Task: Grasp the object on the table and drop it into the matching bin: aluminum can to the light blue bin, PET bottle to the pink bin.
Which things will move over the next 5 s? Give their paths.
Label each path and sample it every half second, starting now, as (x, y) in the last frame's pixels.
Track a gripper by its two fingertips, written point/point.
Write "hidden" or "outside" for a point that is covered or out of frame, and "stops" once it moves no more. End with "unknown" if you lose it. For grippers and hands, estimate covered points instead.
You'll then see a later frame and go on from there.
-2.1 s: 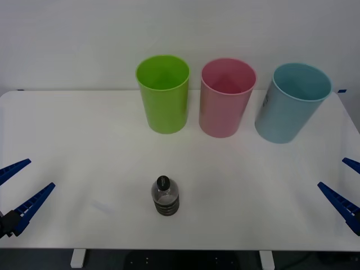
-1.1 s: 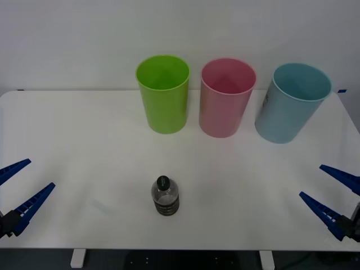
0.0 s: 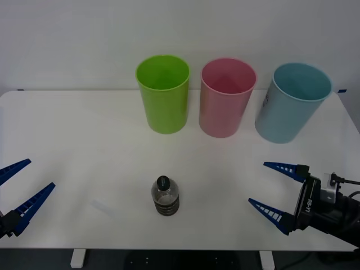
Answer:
PET bottle with black cap: (165, 196) (165, 196) (165, 196) (165, 196) (165, 196) (165, 196) (165, 196) (166, 196) (166, 196) (171, 191) (179, 182)
robot's right gripper: (251, 198)/(265, 165) (227, 202)/(240, 168) (209, 207)/(221, 173) (194, 212)/(206, 177) (180, 216)/(193, 181) (166, 214)/(180, 179) (153, 213)/(169, 178) (149, 211)/(165, 177) (154, 202)/(162, 185) (157, 197)/(161, 189) (167, 183)/(171, 176)

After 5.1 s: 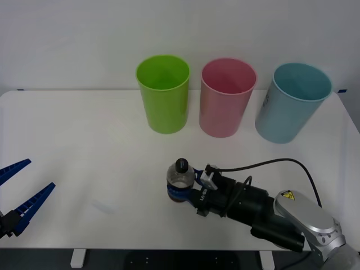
PET bottle with black cap: (181, 181) (193, 165) (207, 140) (224, 112) (236, 81) (245, 54) (245, 39) (242, 36) (241, 39) (238, 47) (232, 79)
robot's right gripper: (169, 181)/(173, 174) (182, 165)/(186, 158) (194, 140)/(199, 134) (211, 111)/(216, 105) (220, 80)/(225, 75) (230, 50)/(236, 45) (230, 40)/(236, 36) (229, 36)/(235, 31) (230, 35)/(236, 31) (222, 42)/(243, 25) (217, 48)/(242, 27)

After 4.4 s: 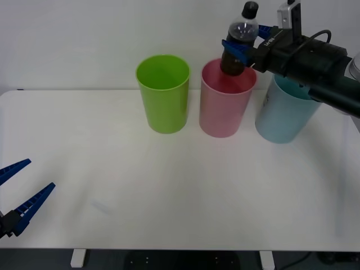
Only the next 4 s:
PET bottle with black cap: (239, 41) (233, 72) (227, 103) stops
robot's right gripper: (224, 40)/(241, 27) (218, 46)/(243, 25) (222, 58)/(246, 36) (232, 76)/(256, 52) (248, 103)/(270, 74) (264, 130)/(286, 96) (278, 158)/(297, 123) (281, 174)/(301, 141) (282, 185)/(303, 153)

